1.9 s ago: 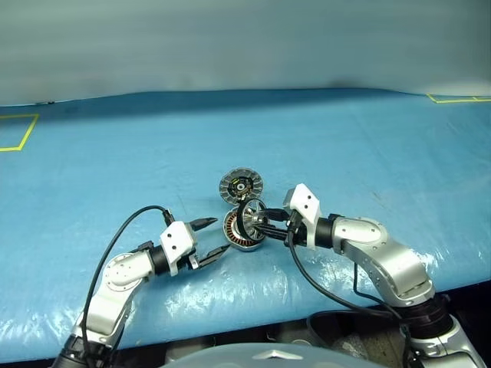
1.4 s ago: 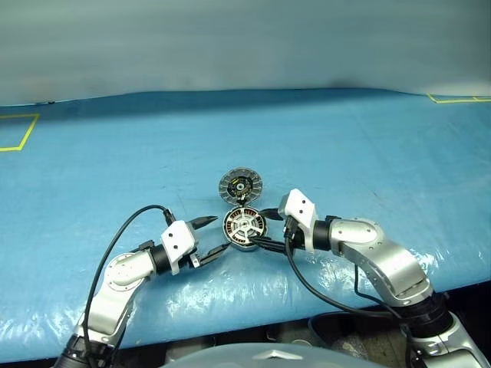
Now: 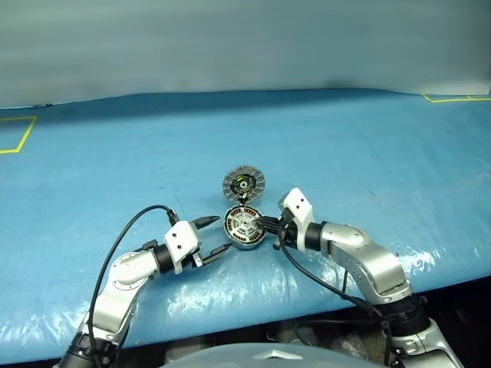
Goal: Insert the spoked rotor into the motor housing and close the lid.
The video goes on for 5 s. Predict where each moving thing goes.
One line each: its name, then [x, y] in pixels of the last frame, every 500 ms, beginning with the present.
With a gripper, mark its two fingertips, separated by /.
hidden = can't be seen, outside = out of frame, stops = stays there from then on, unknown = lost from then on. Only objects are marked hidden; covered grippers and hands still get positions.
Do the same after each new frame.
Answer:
round silver motor lid: [244, 184] [242, 185] [242, 186] [242, 187] [245, 197] [248, 216] [249, 225] [248, 224] stops
left gripper: [220, 218]/[233, 243] [202, 178]/[220, 196] [207, 157]/[216, 164] [227, 161]/[228, 164] [245, 181]/[246, 184] [256, 210]/[257, 214] [253, 228]/[253, 231] [238, 231]/[238, 234] [222, 234]/[223, 237] [215, 234]/[216, 237] [215, 232]/[216, 235]
right gripper: [254, 222]/[255, 219] [253, 218]/[255, 215] [257, 224]/[258, 221] [267, 227]/[269, 224] [277, 221]/[279, 218] [280, 209]/[282, 206] [274, 205]/[278, 200] [258, 219]/[266, 204] [242, 232]/[255, 207] [235, 237]/[250, 209] [234, 235]/[248, 210]

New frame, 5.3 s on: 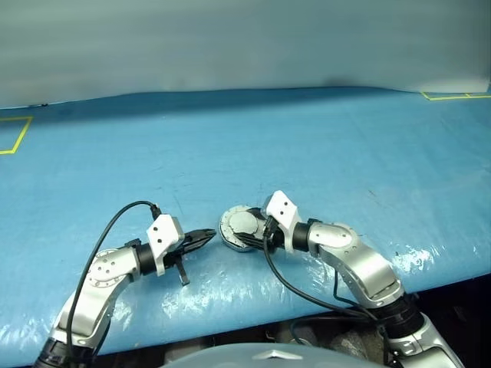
round silver motor housing: [241, 229] [239, 228] [237, 228] [236, 228] [238, 228] [241, 228] [242, 229] [251, 232] [247, 232] [243, 231] [243, 230]
round silver motor lid: [243, 225] [240, 224] [238, 224] [236, 225] [238, 225] [241, 225] [243, 225] [255, 228] [249, 227] [244, 226] [244, 226]
left gripper: [215, 230]/[216, 233] [214, 231]/[216, 234] [213, 231]/[214, 234] [213, 228]/[215, 231] [219, 224]/[221, 227] [225, 221]/[226, 224] [226, 219]/[227, 222] [222, 226]/[223, 229] stops
right gripper: [233, 234]/[246, 210] [230, 233]/[242, 209] [228, 233]/[240, 209] [226, 233]/[239, 210] [227, 233]/[240, 210] [230, 233]/[243, 211] [233, 223]/[255, 202] [247, 219]/[268, 207] [242, 227]/[262, 206] [237, 235]/[255, 205] [235, 237]/[249, 209]

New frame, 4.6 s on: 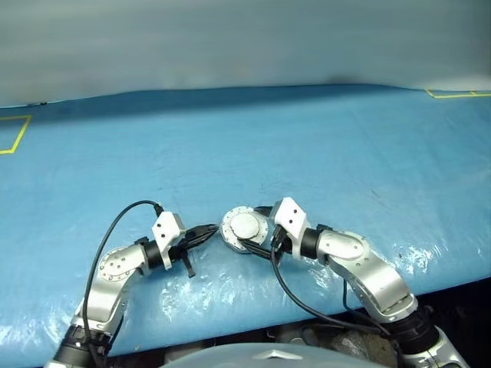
left gripper: [218, 225]/[219, 228] [218, 226]/[219, 229] [218, 227]/[220, 230] [221, 227]/[222, 230] [224, 227]/[226, 230] [228, 225]/[230, 228] [232, 222]/[234, 225] [234, 221]/[235, 224] [233, 222]/[234, 224] stops
right gripper: [238, 239]/[253, 209] [234, 236]/[248, 209] [232, 234]/[245, 210] [232, 233]/[245, 209] [235, 232]/[248, 208] [235, 232]/[250, 207] [235, 232]/[252, 205] [242, 213]/[260, 198] [259, 214]/[263, 220] [250, 216]/[255, 225] [248, 215]/[253, 223]

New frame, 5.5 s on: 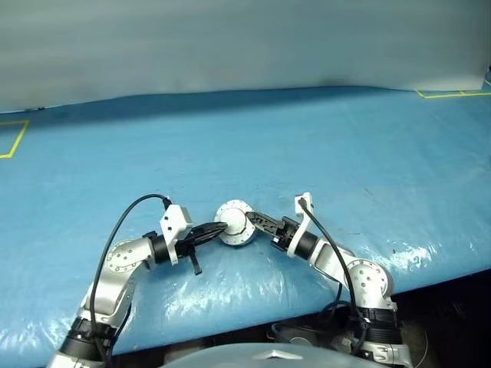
round silver motor housing: [236, 224] [234, 210] [227, 189] [210, 175] [205, 181] [207, 182] [210, 182] [199, 181] [169, 182] [148, 186] [142, 189]
round silver motor lid: [236, 221] [234, 207] [226, 186] [209, 173] [204, 179] [207, 181] [210, 180] [199, 179] [169, 180] [148, 183] [141, 186]
left gripper: [227, 223]/[228, 226] [197, 199]/[199, 201] [183, 186]/[181, 185] [197, 187]/[187, 187] [209, 176]/[201, 184] [210, 167]/[204, 177] [213, 165]/[207, 176] [201, 162]/[197, 174] [168, 164]/[168, 177] [150, 168]/[149, 185] [126, 175]/[107, 194]
right gripper: [245, 213]/[250, 221] [245, 200]/[249, 209] [241, 179]/[244, 190] [227, 164]/[230, 175] [221, 170]/[226, 180] [224, 170]/[228, 181] [224, 170]/[229, 181] [222, 169]/[227, 181] [220, 170]/[226, 181] [225, 177]/[236, 185] [228, 184]/[245, 183]

